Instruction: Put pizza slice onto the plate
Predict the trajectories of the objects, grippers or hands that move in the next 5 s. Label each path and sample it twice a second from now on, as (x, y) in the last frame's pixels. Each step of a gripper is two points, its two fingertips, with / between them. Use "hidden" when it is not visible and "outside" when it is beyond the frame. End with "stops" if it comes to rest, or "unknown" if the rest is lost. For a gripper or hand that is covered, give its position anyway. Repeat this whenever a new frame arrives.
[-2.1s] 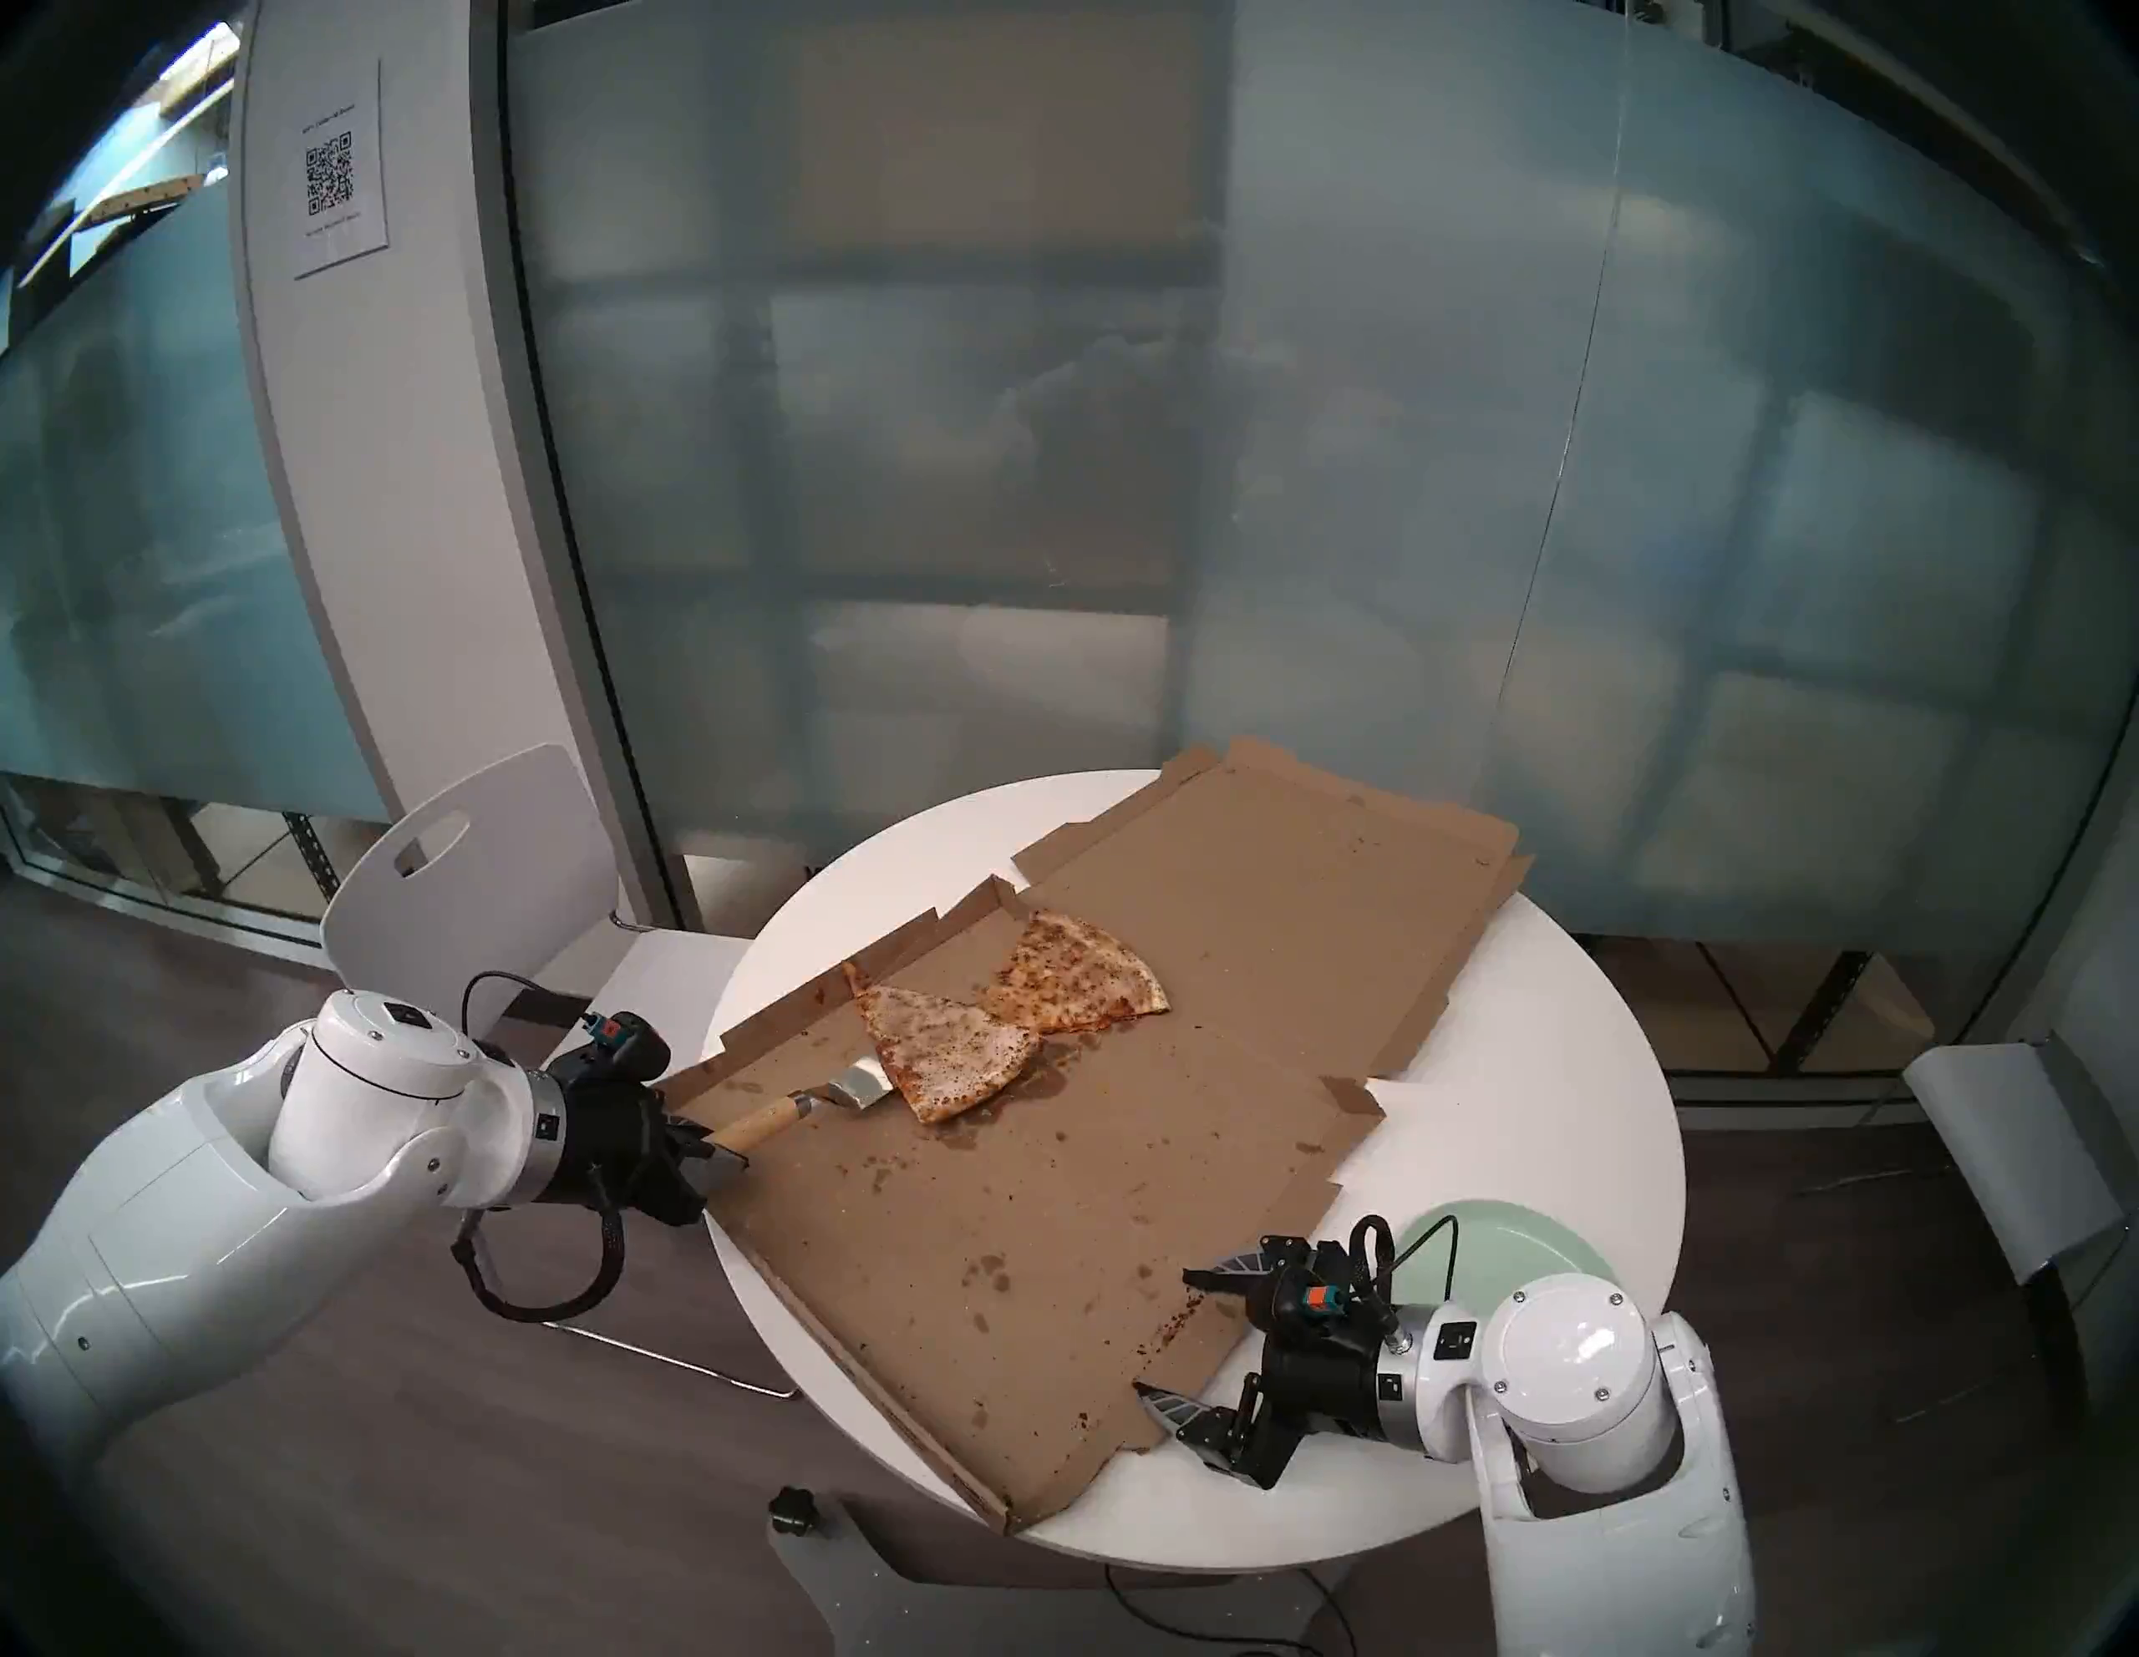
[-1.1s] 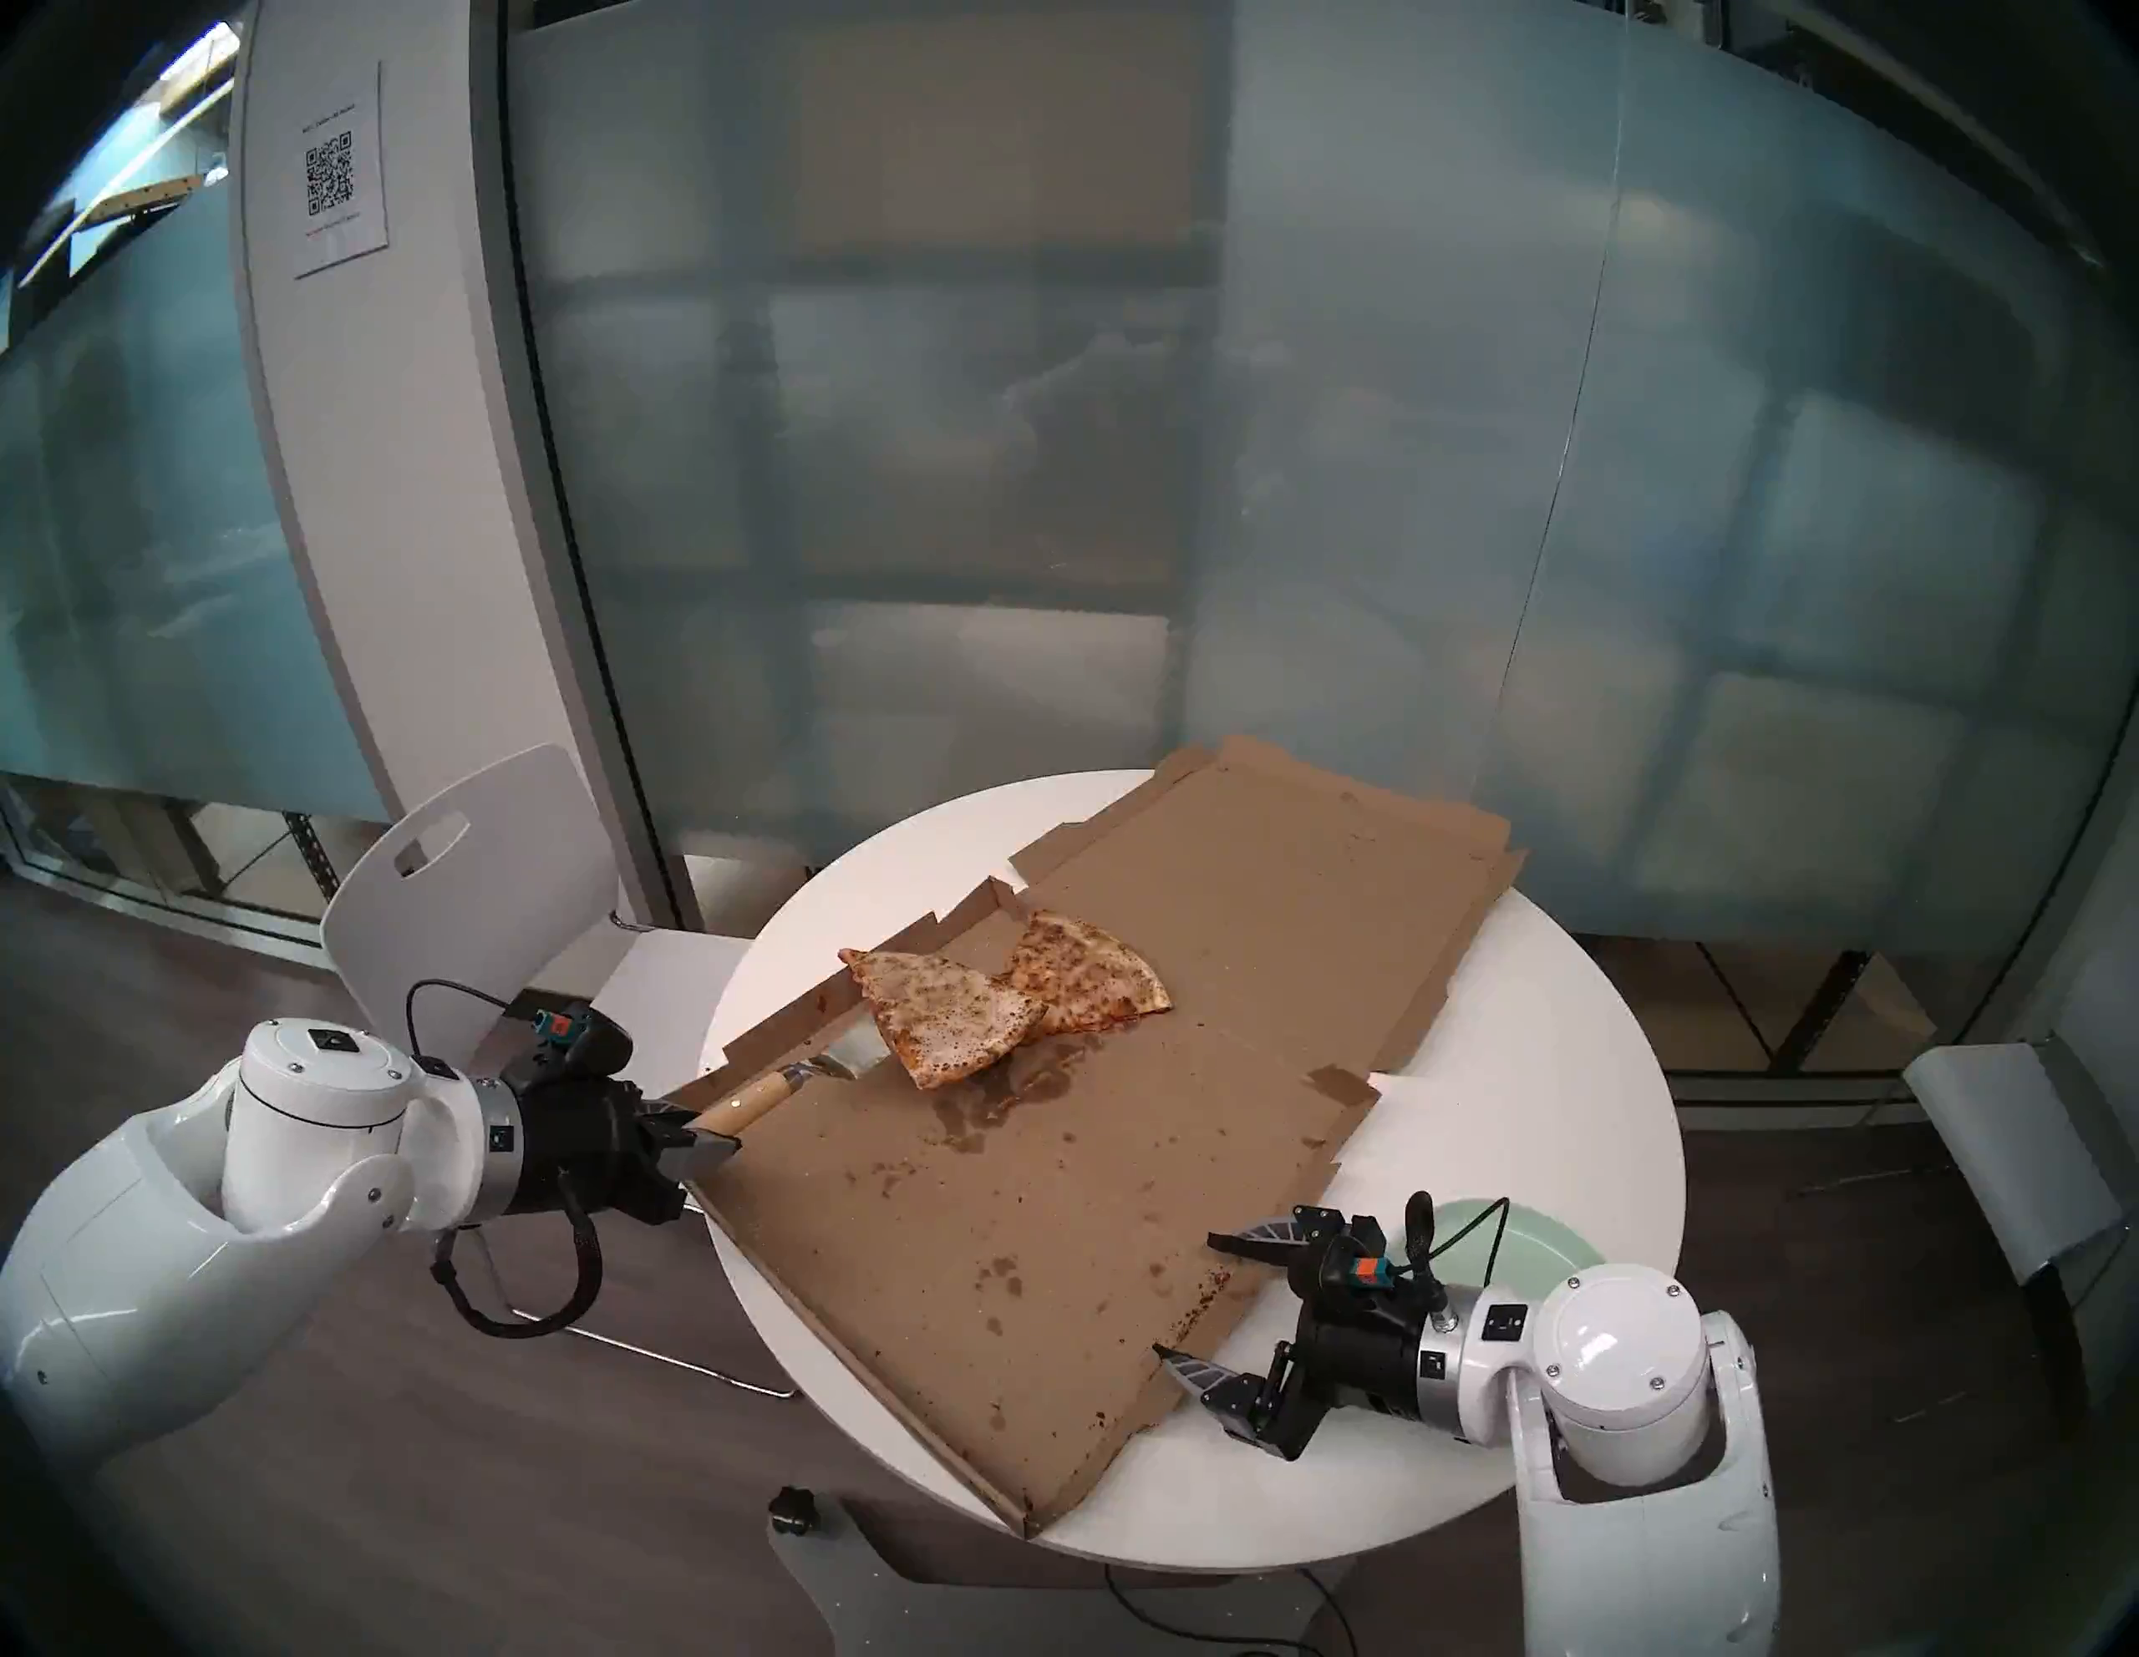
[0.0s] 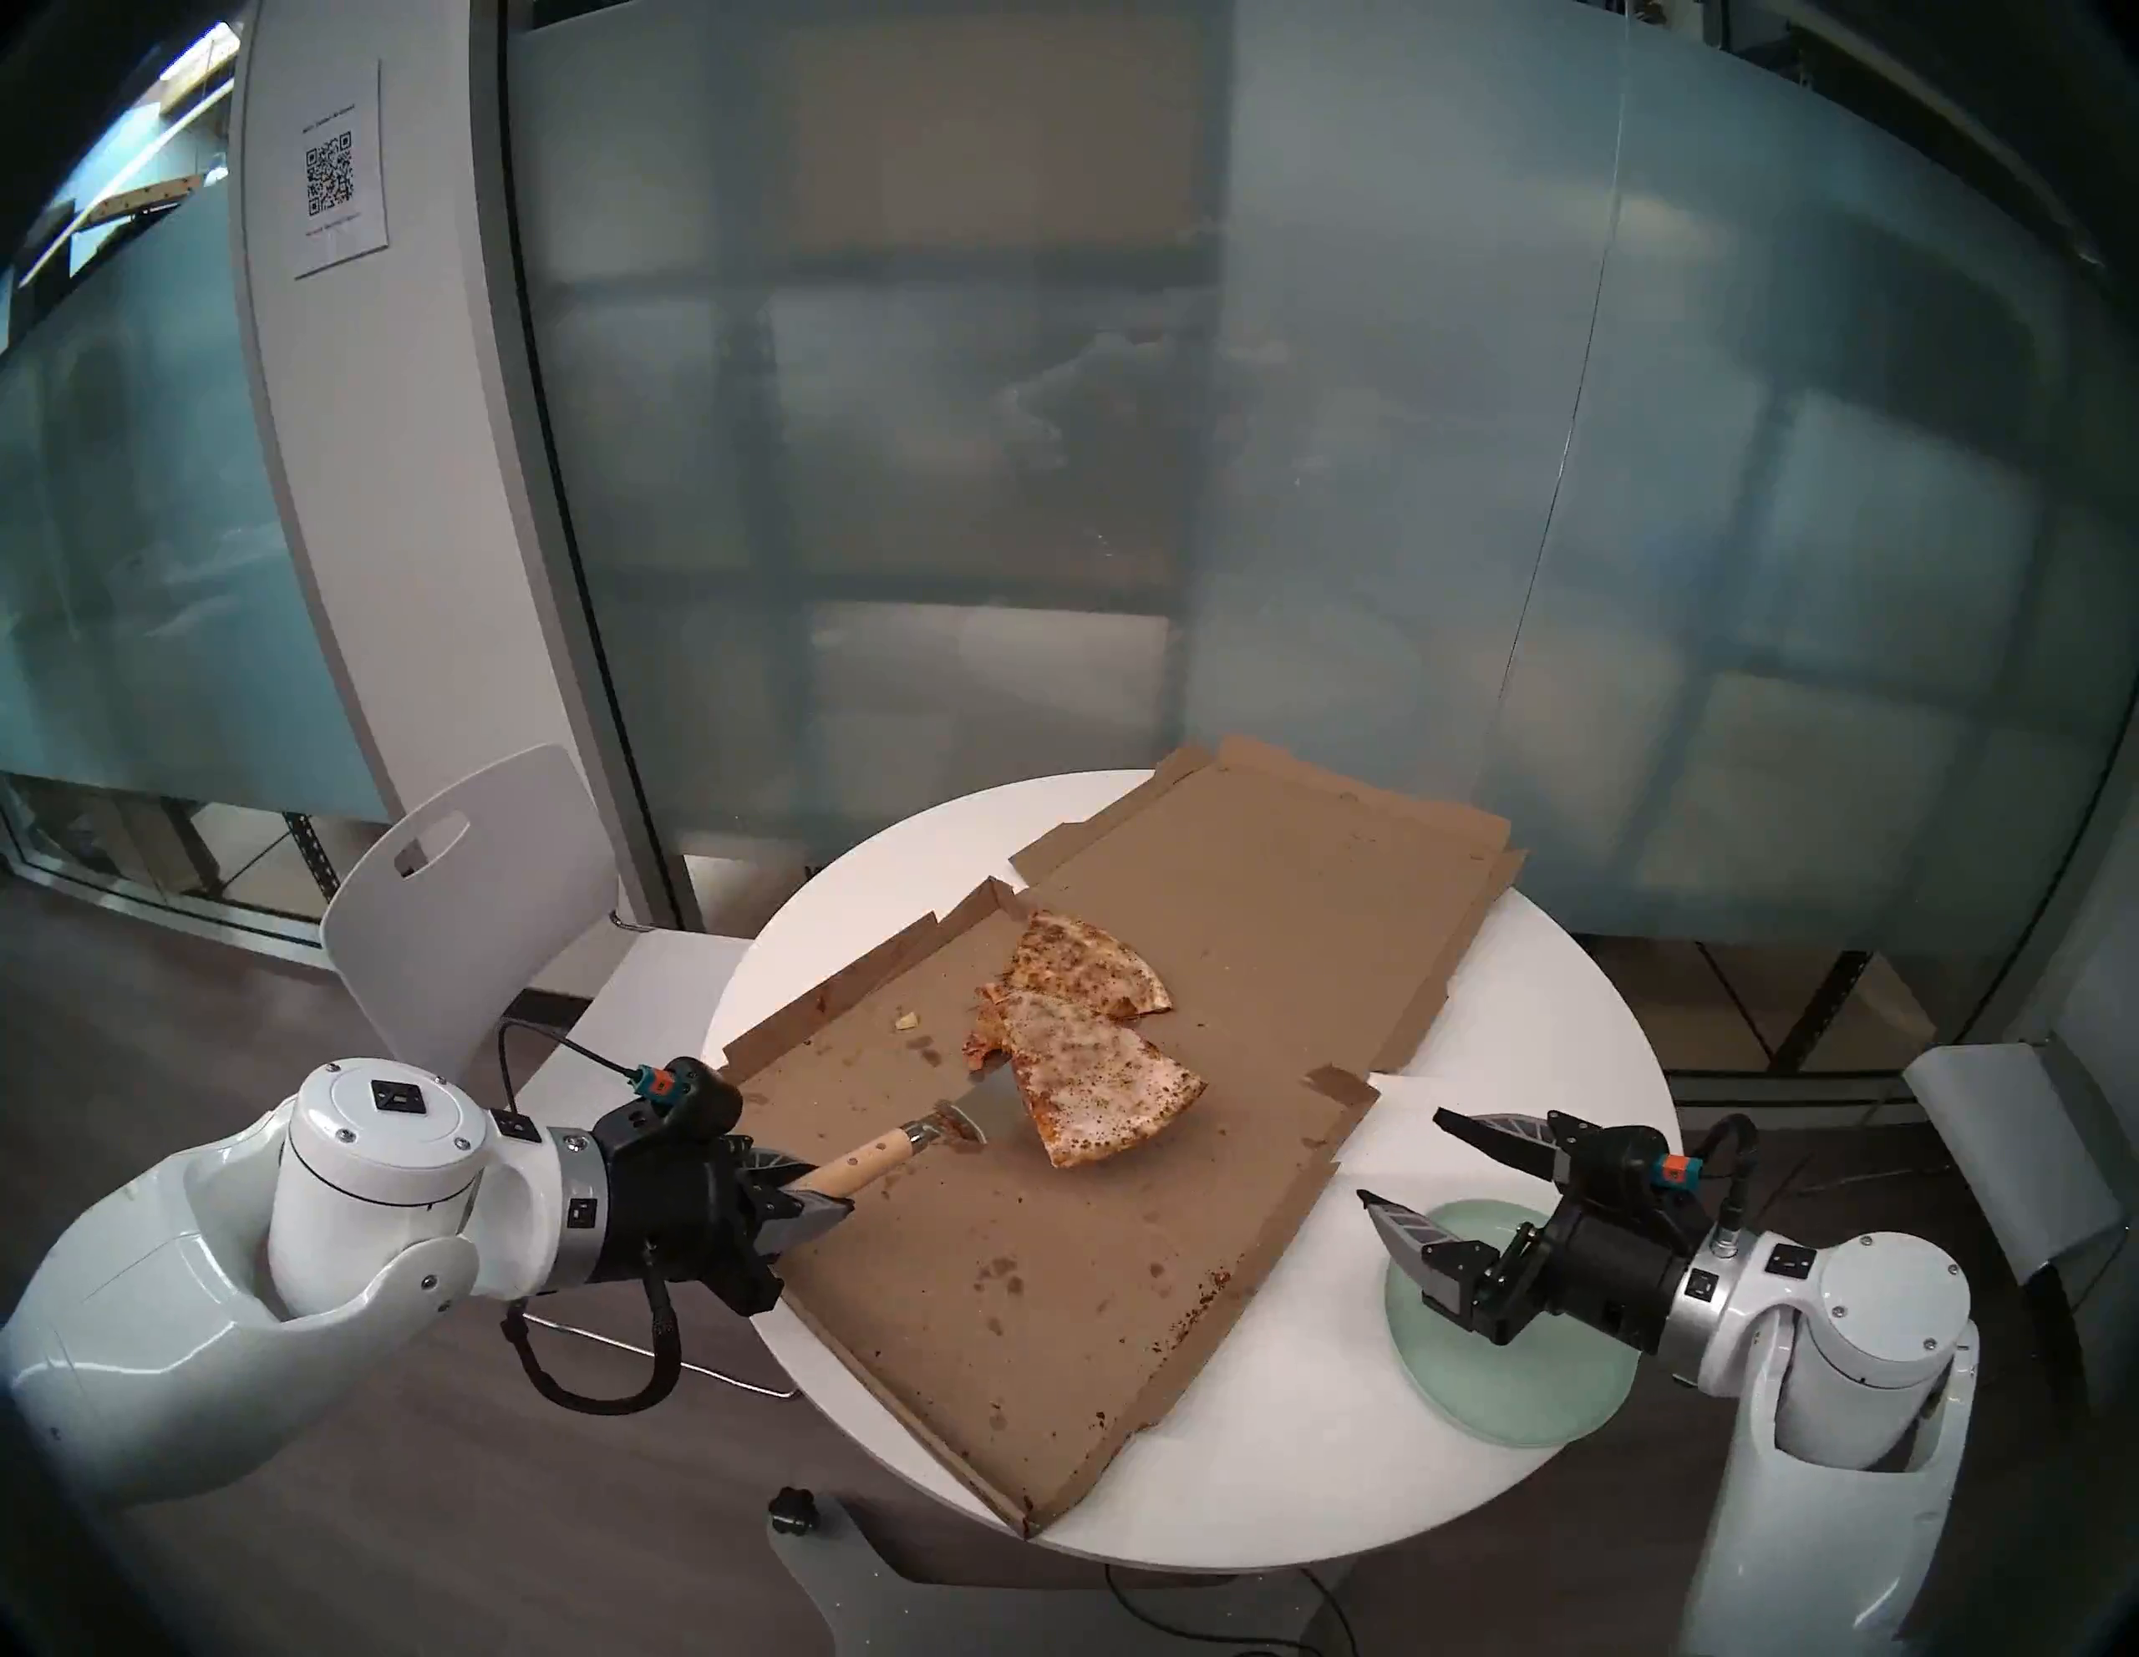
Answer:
cheese pizza slice: (1093, 1079) (1183, 1116) (1277, 1156) (1362, 1193) (1452, 1236) (1492, 1268) (1501, 1293) stops
metal spatula with wooden handle: (956, 1119) (1038, 1155) (1122, 1193) (1205, 1224) (1292, 1261) (1334, 1288) (1345, 1308) stops
robot's left gripper: (830, 1174)/(849, 1195) (906, 1202)/(924, 1225) (988, 1240)/(1006, 1267) (1080, 1261)/(1098, 1290) (1171, 1291)/(1188, 1322) (1214, 1310)/(1231, 1341) (1223, 1328)/(1238, 1361) (1223, 1317)/(1237, 1350) (1224, 1321)/(1237, 1354) (1230, 1330)/(1241, 1365) (1223, 1299)/(1233, 1334)
robot's right gripper: (1433, 1124)/(1359, 1194) (1542, 1092)/(1464, 1146) (1618, 1083)/(1539, 1125) (1678, 1091)/(1600, 1127) (1703, 1090)/(1627, 1124) (1734, 1093)/(1659, 1126) (1746, 1092)/(1670, 1127) stops

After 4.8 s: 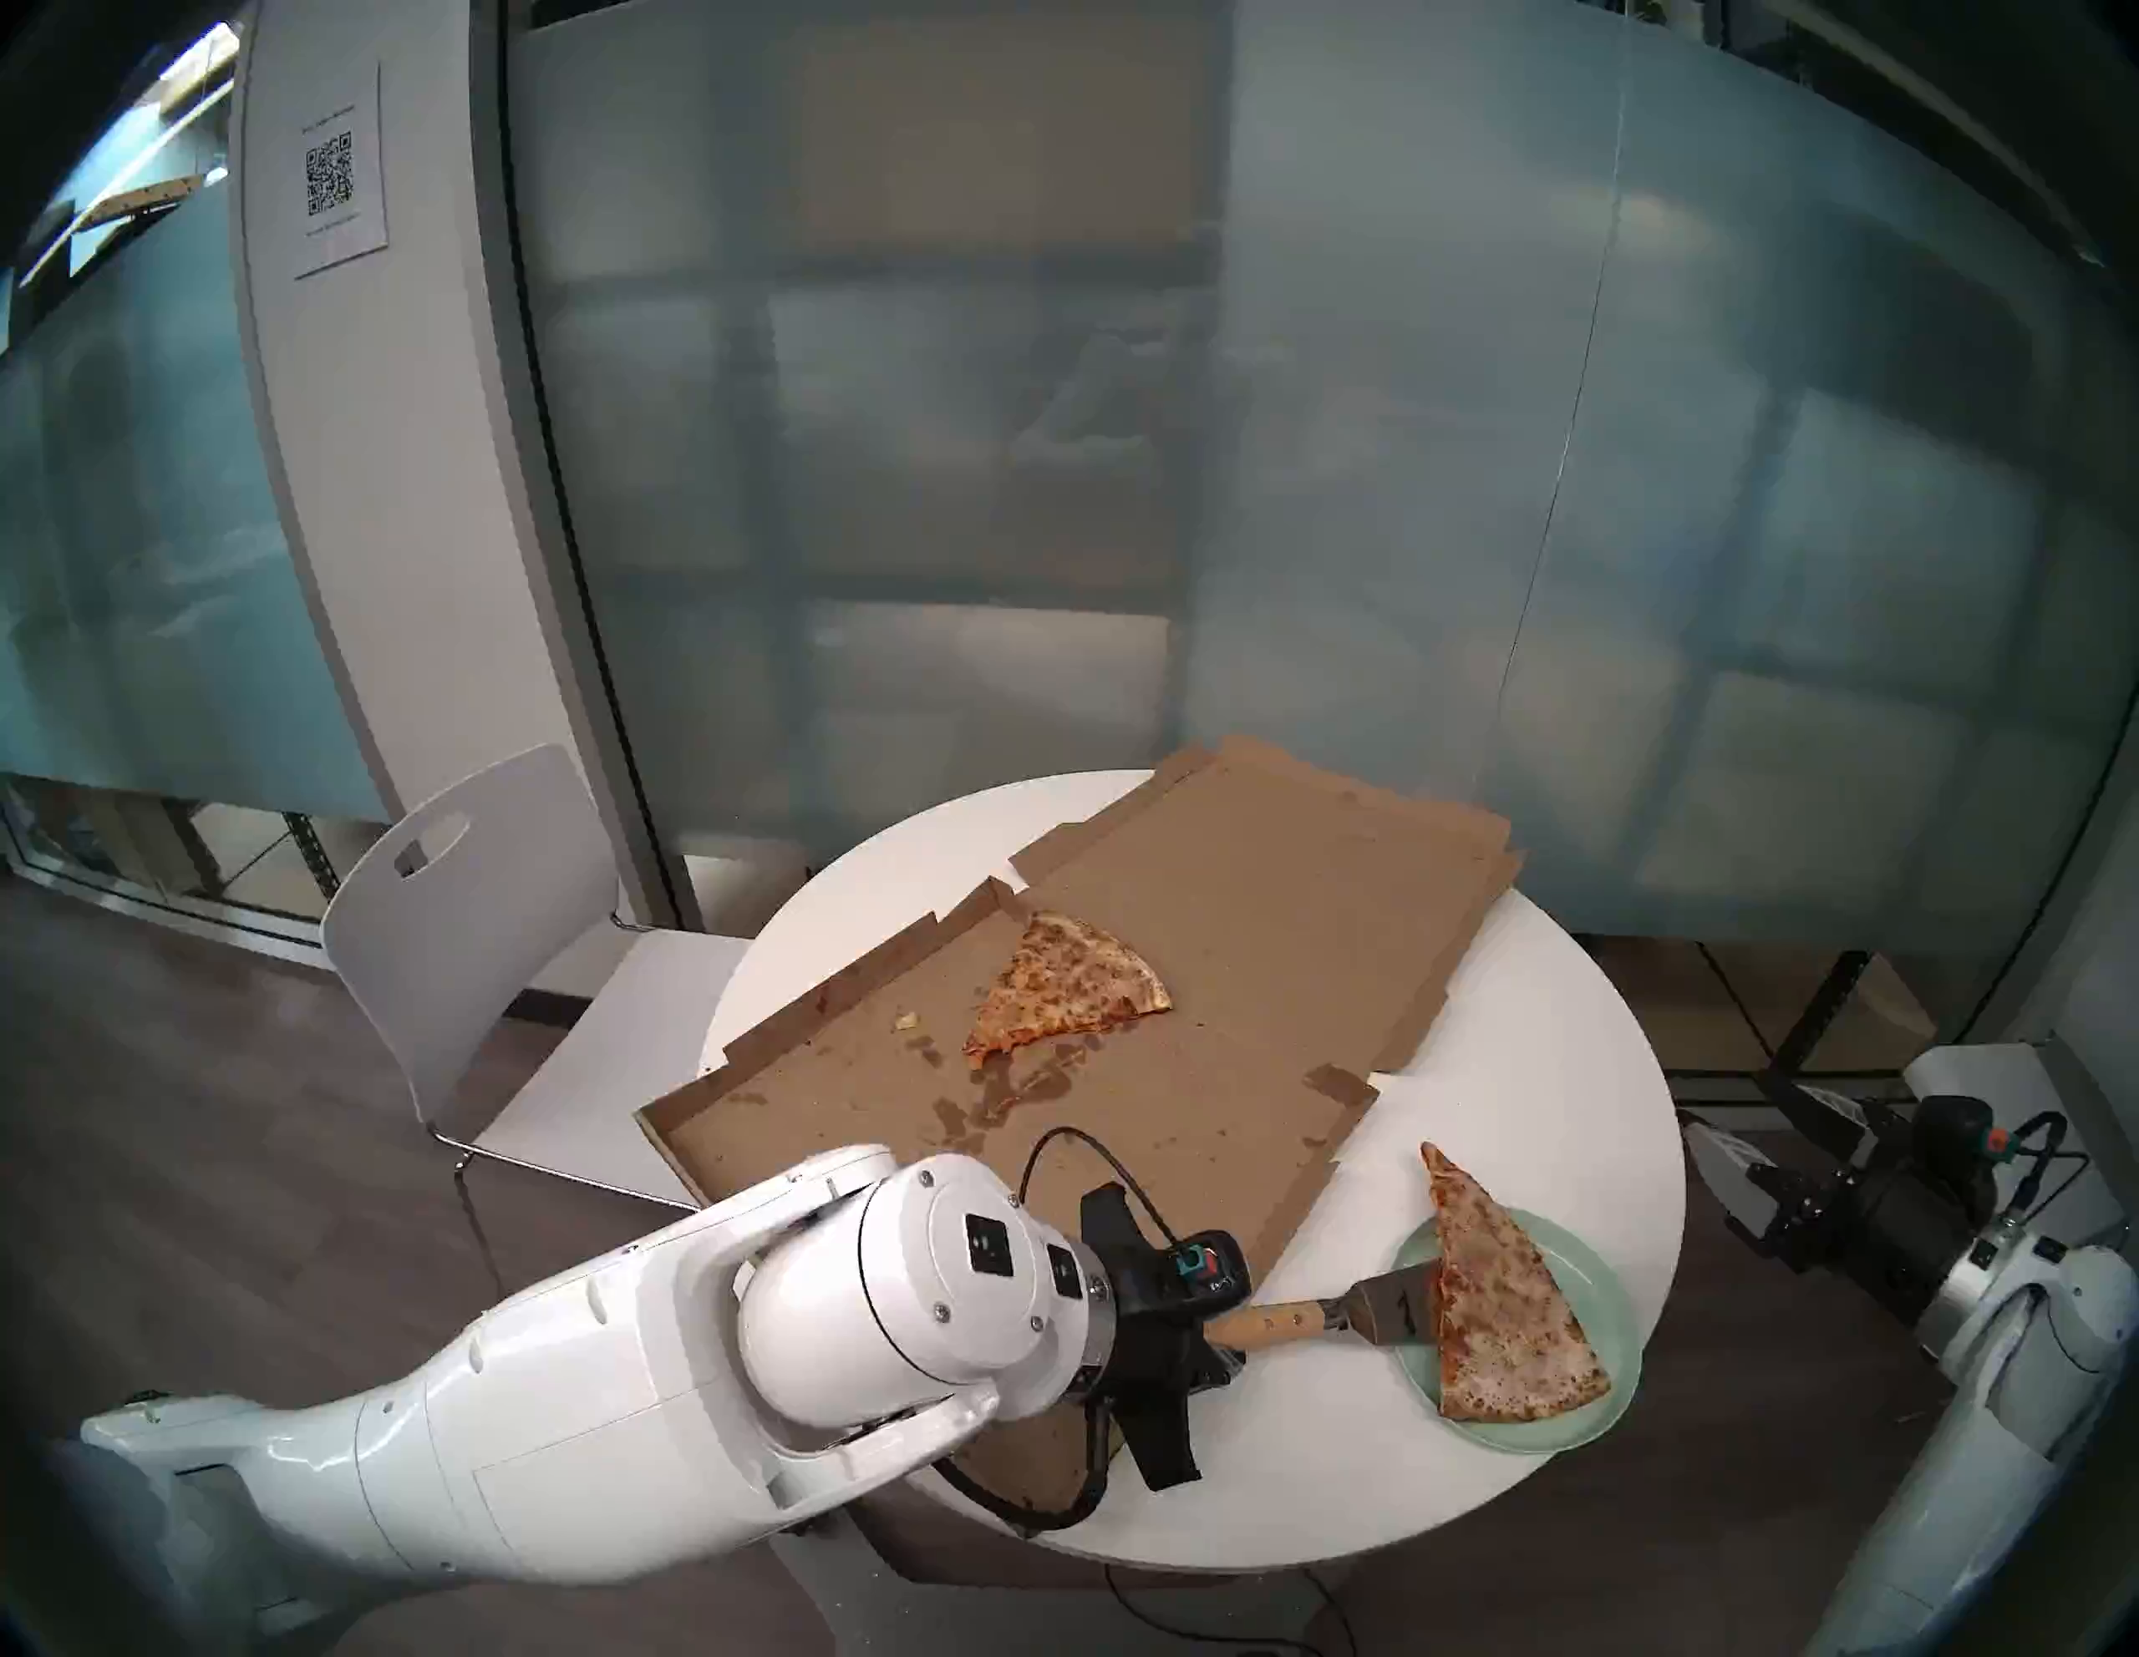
metal spatula with wooden handle: (1350, 1313) (1333, 1303) (1350, 1320) (1357, 1308) (1345, 1300) (1330, 1282) (1324, 1259) (1354, 1306) (1317, 1280) (1286, 1271) (1262, 1279)
robot's left gripper: (1228, 1312)/(1239, 1347) (1211, 1296)/(1221, 1332) (1225, 1308)/(1232, 1345) (1228, 1285)/(1232, 1322) (1213, 1273)/(1215, 1311) (1190, 1236)/(1191, 1273) (1203, 1229)/(1202, 1266) (1218, 1264)/(1215, 1303) (1196, 1236)/(1190, 1274) (1162, 1223)/(1155, 1259) (1132, 1228)/(1123, 1263)

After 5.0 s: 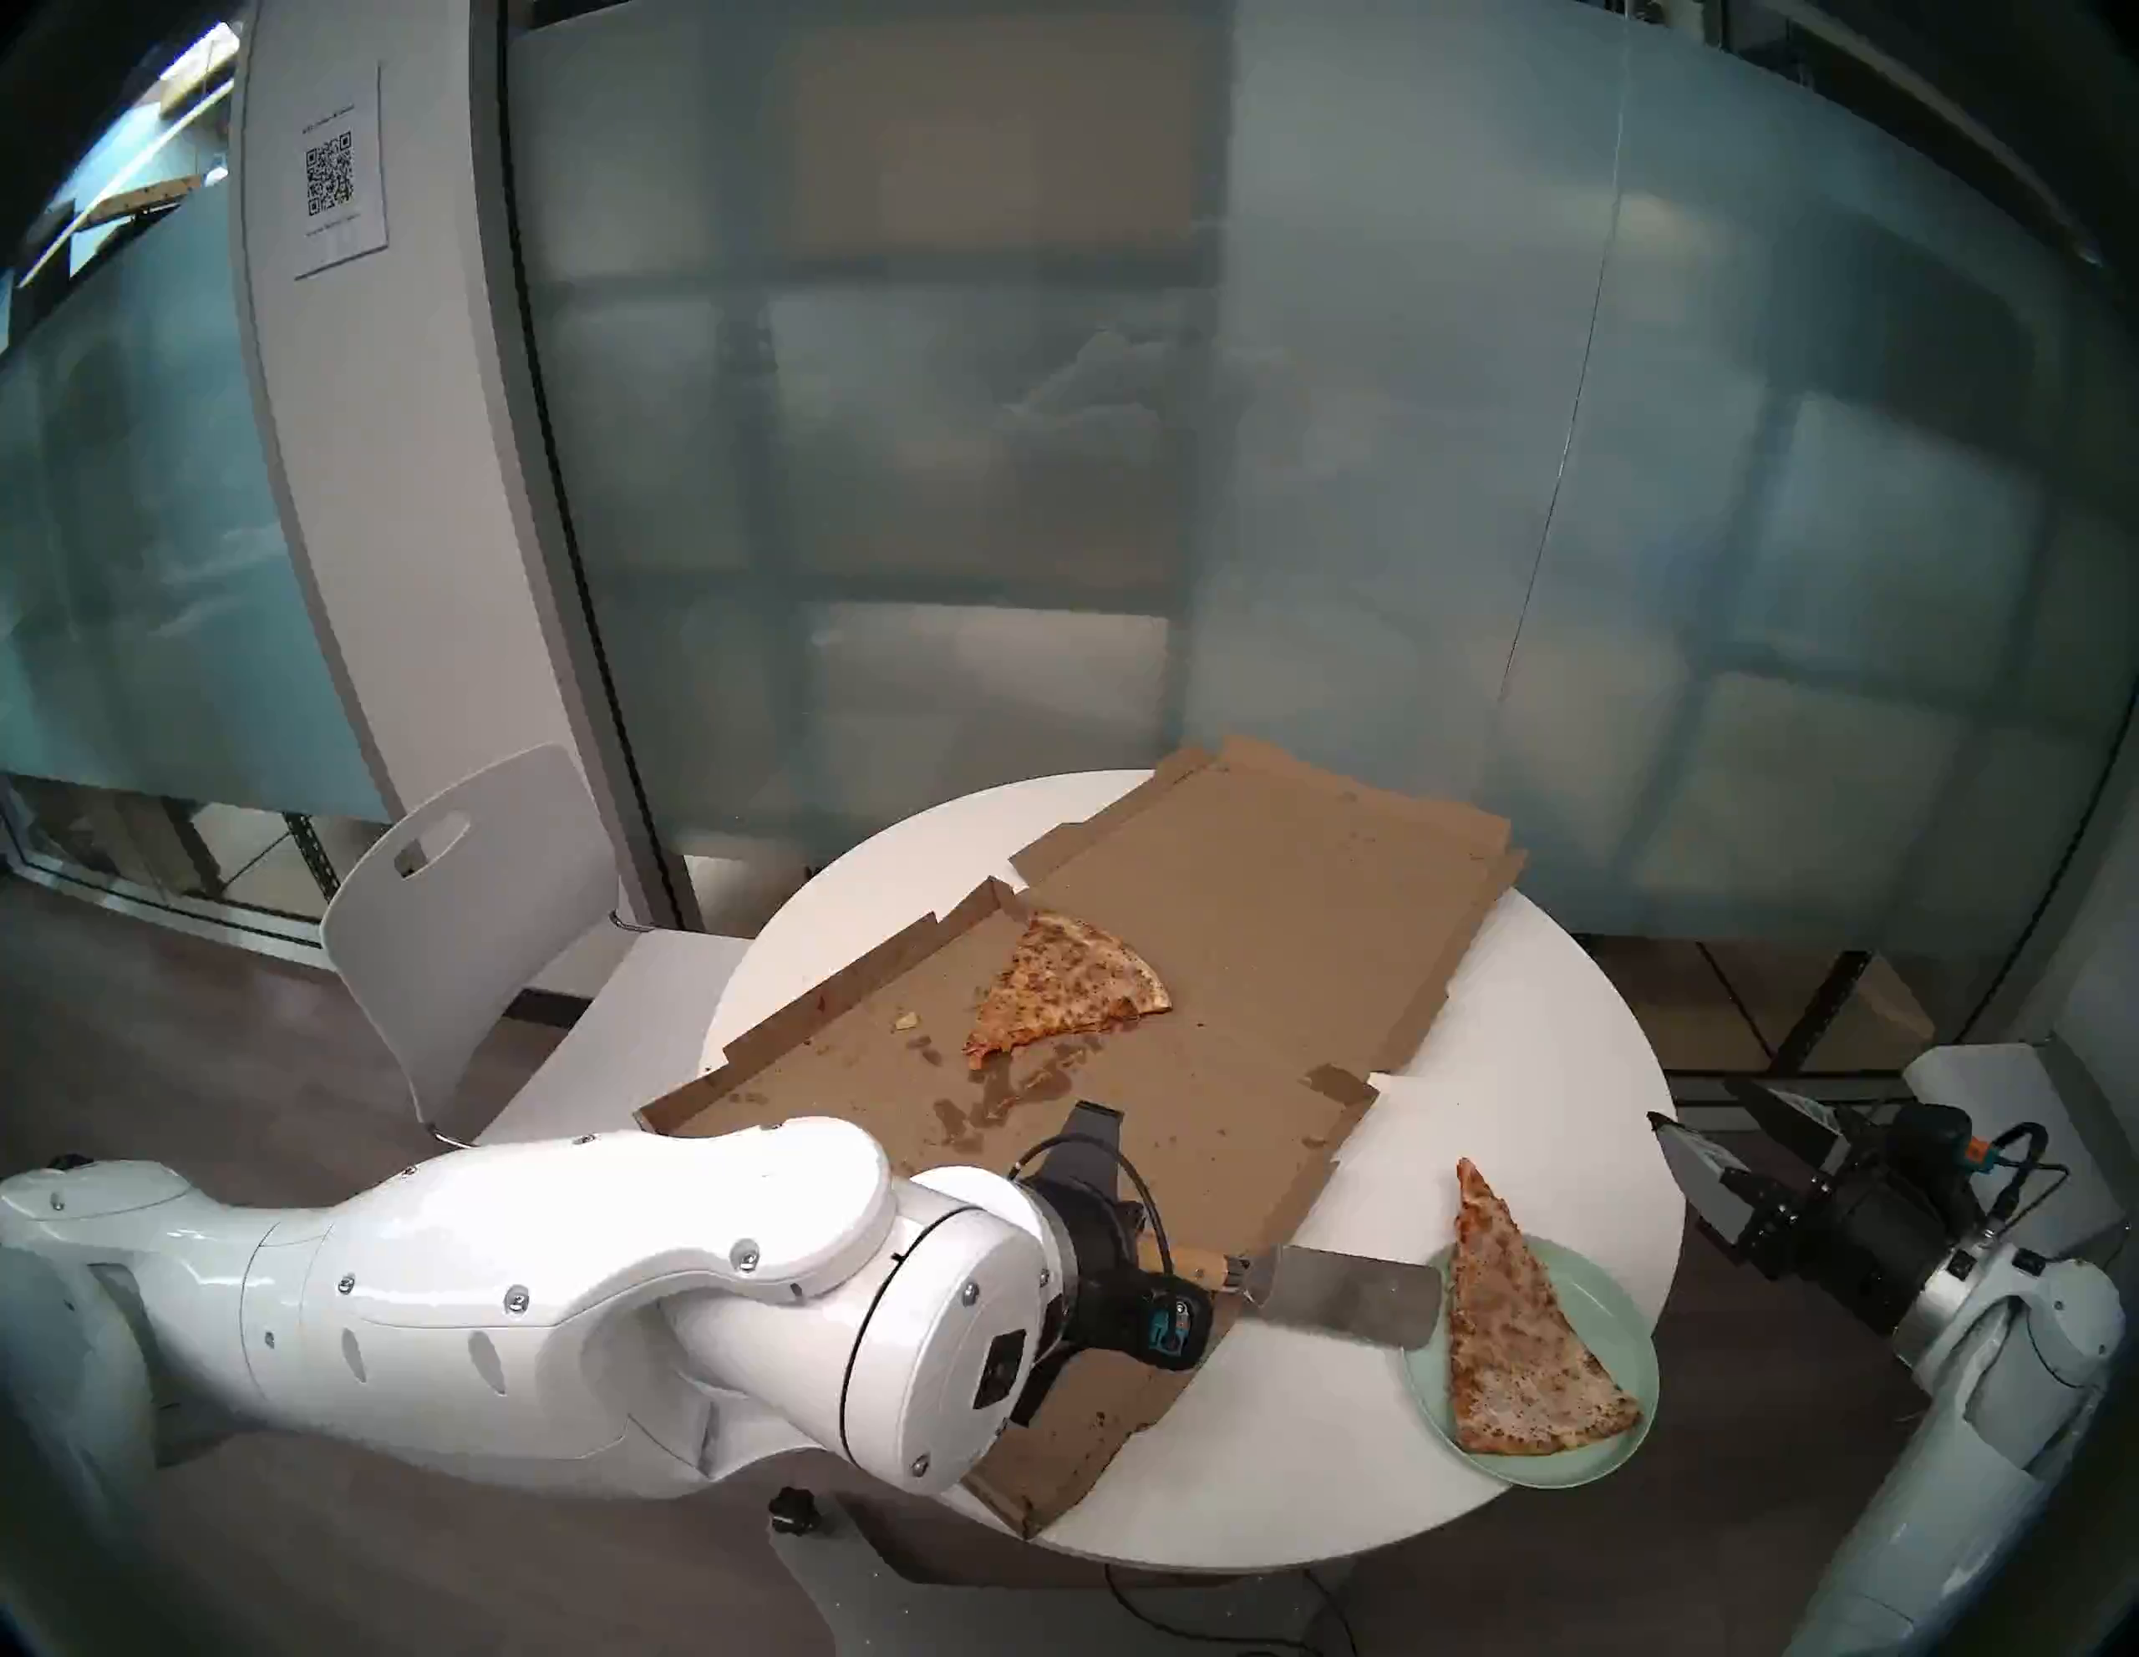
metal spatula with wooden handle: (1260, 1280) (1227, 1257) (1182, 1241) (1154, 1213) (1061, 1201) (995, 1188) (957, 1198) (944, 1205) (930, 1219) (935, 1211) (924, 1186)
robot's left gripper: (1132, 1227)/(1122, 1262) (1104, 1194)/(1095, 1226) (1060, 1194)/(1052, 1227) (1040, 1163)/(1035, 1198) (934, 1163)/(932, 1197) (864, 1162)/(864, 1197) (828, 1182)/(830, 1216) (819, 1204)/(824, 1237) (811, 1231)/(821, 1261) (817, 1248)/(831, 1275) (815, 1242)/(839, 1272)
robot's right gripper: (1727, 1089)/(1653, 1119) (1727, 1086)/(1653, 1116) (1722, 1085)/(1648, 1115) (1719, 1115)/(1645, 1147) (1738, 1174)/(1666, 1215) (1726, 1206)/(1655, 1255) (1707, 1210)/(1638, 1264) (1702, 1202)/(1633, 1258) (1716, 1199)/(1646, 1254) stops

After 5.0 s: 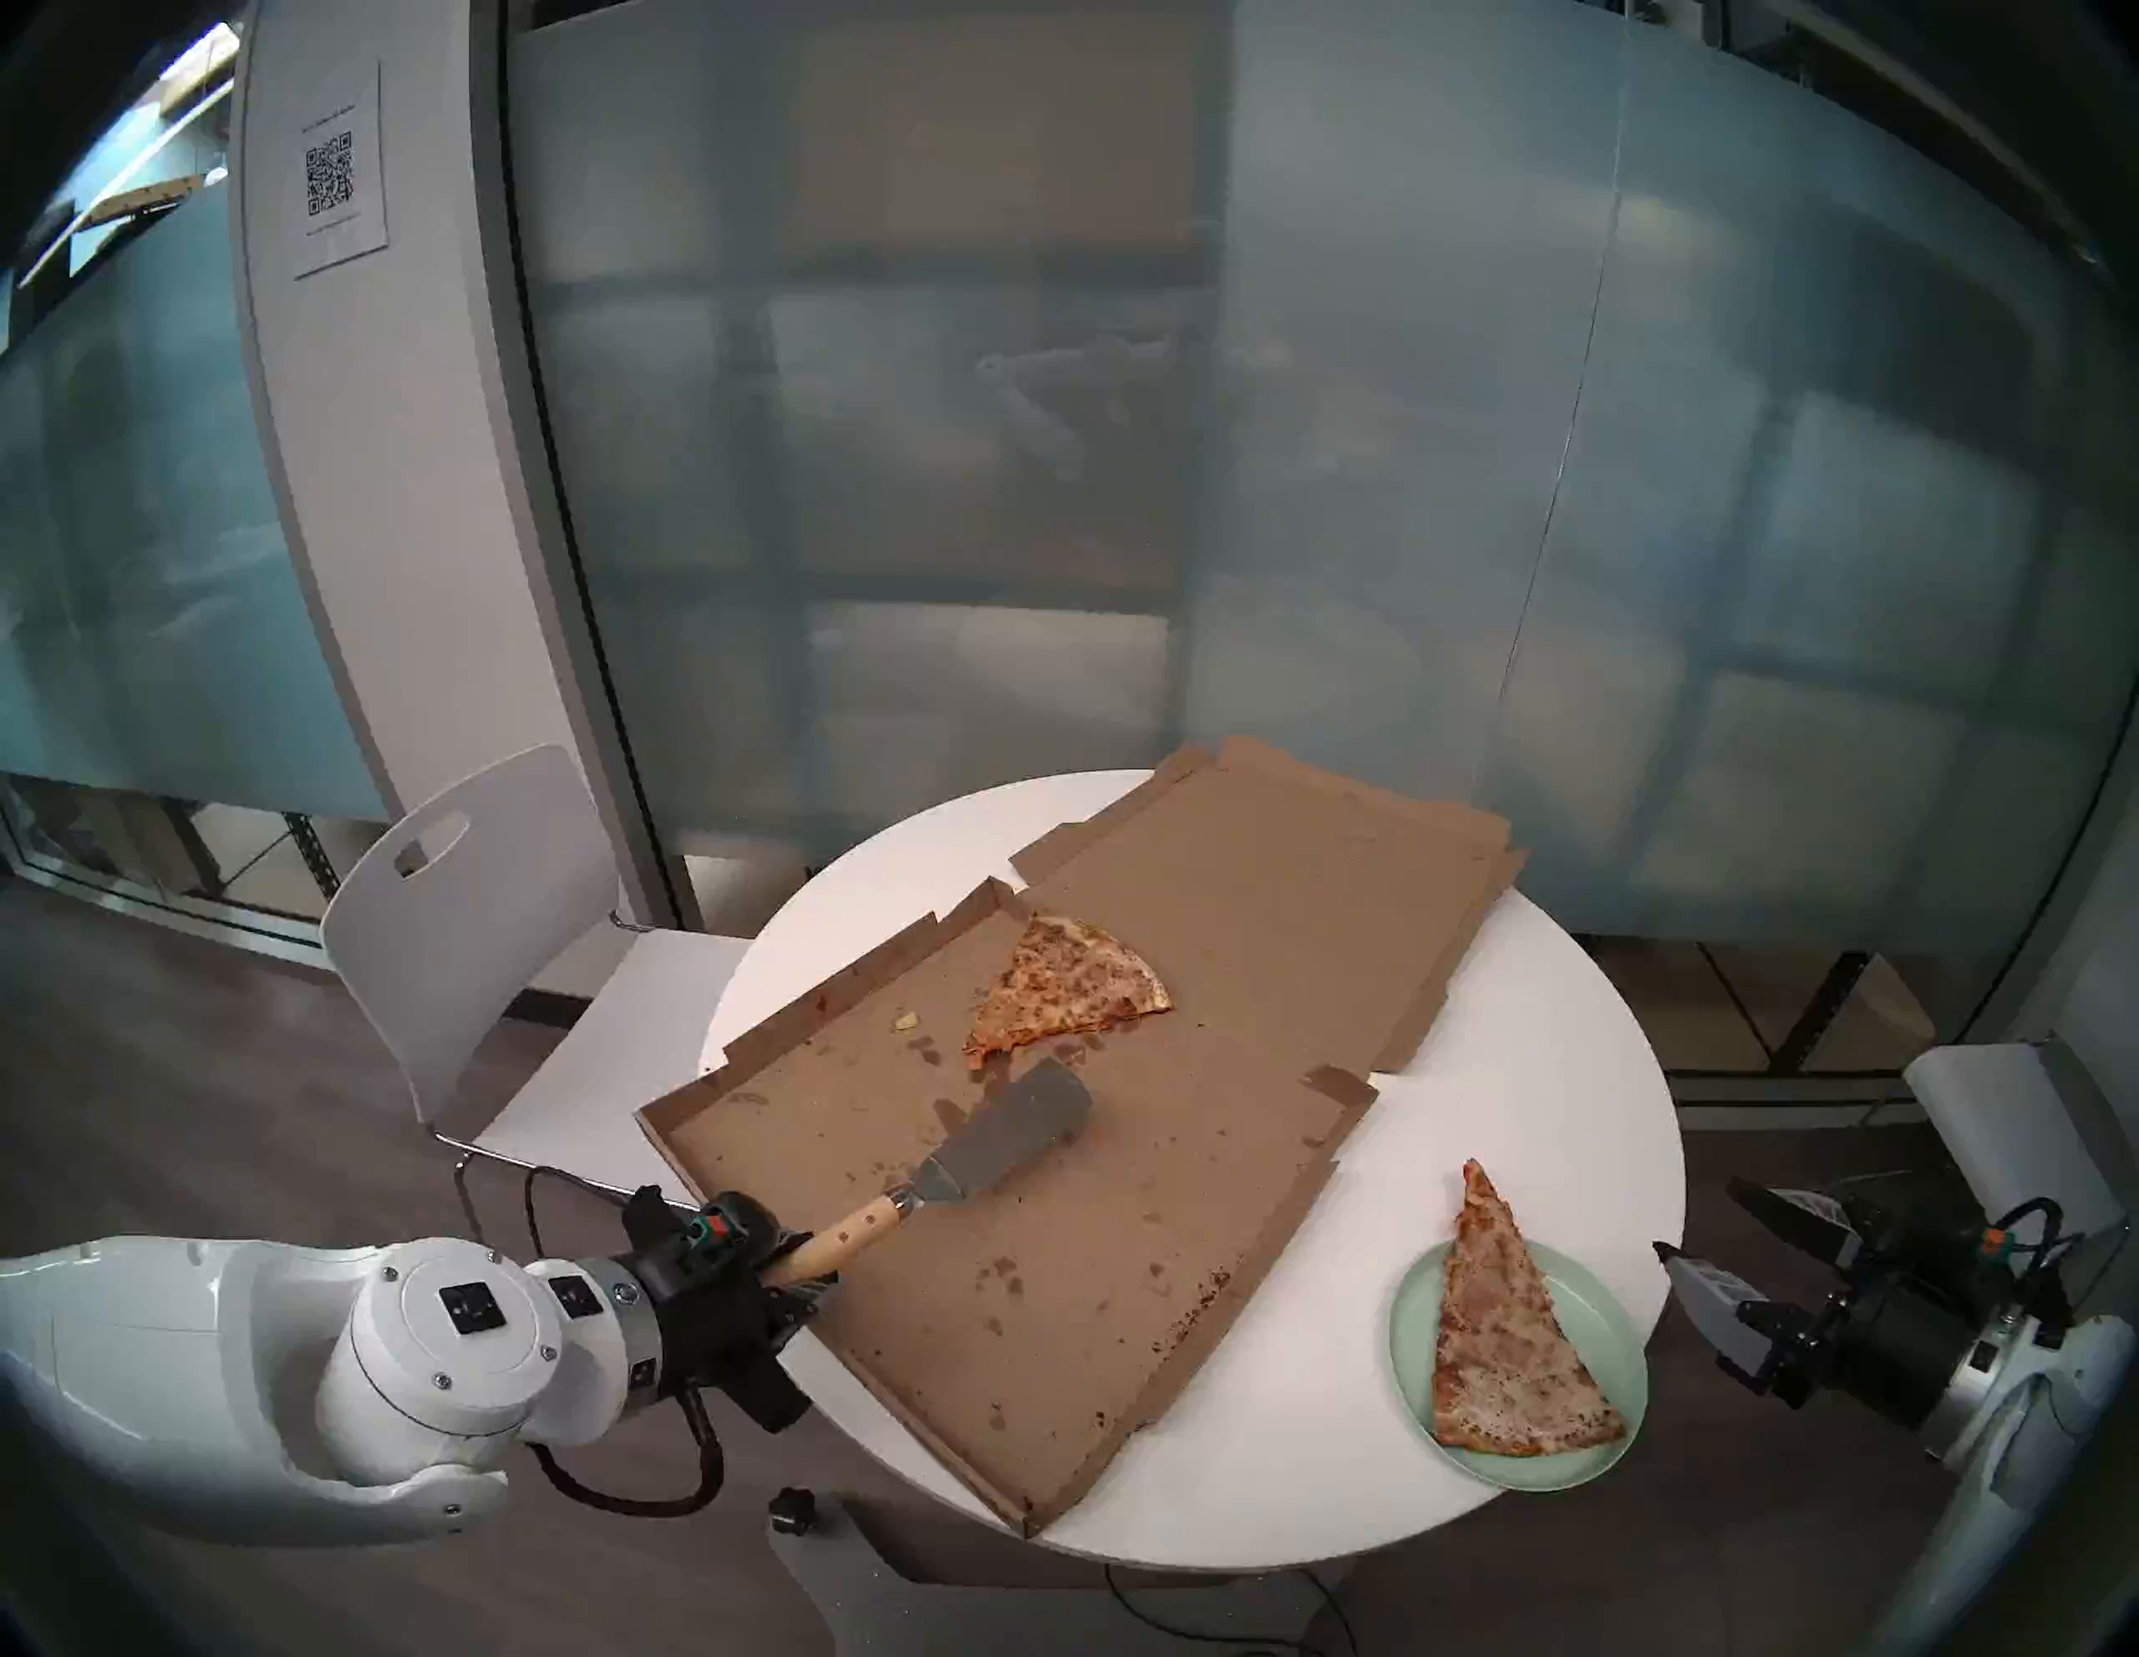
metal spatula with wooden handle: (923, 1186) (938, 1192) (953, 1198) (958, 1210) (963, 1234) stops
robot's left gripper: (814, 1241)/(838, 1271) (830, 1244)/(853, 1272) (846, 1245)/(862, 1269) (843, 1251)/(856, 1276) (859, 1254)/(874, 1284) (863, 1263)/(883, 1306) (849, 1182)/(894, 1279) (844, 1040)/(906, 1134) (839, 1030)/(910, 1120) (828, 1024)/(903, 1111) (821, 1020)/(898, 1108)
robot's right gripper: (1730, 1195)/(1660, 1249) (1721, 1194)/(1652, 1247) (1722, 1196)/(1654, 1249) (1721, 1197)/(1653, 1251) (1720, 1194)/(1653, 1250) (1718, 1190)/(1651, 1245) (1709, 1184)/(1643, 1239) (1691, 1172)/(1625, 1226) stops

